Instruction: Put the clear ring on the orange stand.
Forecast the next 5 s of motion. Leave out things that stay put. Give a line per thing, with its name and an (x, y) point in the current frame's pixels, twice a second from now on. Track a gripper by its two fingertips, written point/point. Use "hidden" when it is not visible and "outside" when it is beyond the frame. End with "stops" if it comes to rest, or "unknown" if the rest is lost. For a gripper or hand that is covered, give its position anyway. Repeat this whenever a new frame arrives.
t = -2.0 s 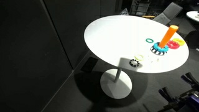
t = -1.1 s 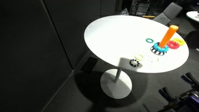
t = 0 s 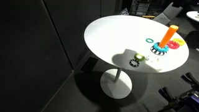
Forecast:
gripper: (195, 3)/(177, 8) (194, 19)/(176, 23) (192, 25)/(174, 28) (192, 25)/(174, 28) (192, 25)/(174, 28) (192, 25)/(174, 28) (190, 26)/(172, 29) (181, 30)/(165, 32) (175, 40)/(160, 41) (169, 47)/(156, 49) (166, 51)/(154, 54)

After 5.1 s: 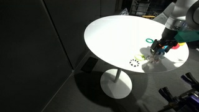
clear ring: (153, 59) (153, 59) (153, 59) (153, 58) (152, 55) (154, 48) (156, 41) (159, 32) (165, 22) (174, 18) (178, 20)
gripper: (166, 52)/(153, 54) (162, 55)/(150, 58) (159, 57)/(148, 60) (158, 57)/(148, 60) (157, 54)/(146, 57) (160, 47)/(148, 51) (162, 39)/(150, 43) (166, 30)/(153, 34) (172, 21)/(158, 25) (182, 16)/(166, 20) (187, 17)/(171, 20)

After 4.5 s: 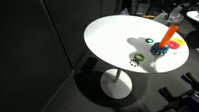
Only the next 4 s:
clear ring: (175, 18) (178, 20) (181, 23) (179, 25) (179, 26) (178, 29) (166, 42) (163, 45) (163, 45)
gripper: (183, 16)/(167, 20) (188, 17)/(171, 20) (189, 22)/(173, 25) (187, 24)/(171, 27) (186, 25)/(171, 27) (186, 27)/(171, 29) (187, 27)/(171, 29) (188, 26)/(172, 29) (190, 21)/(173, 24)

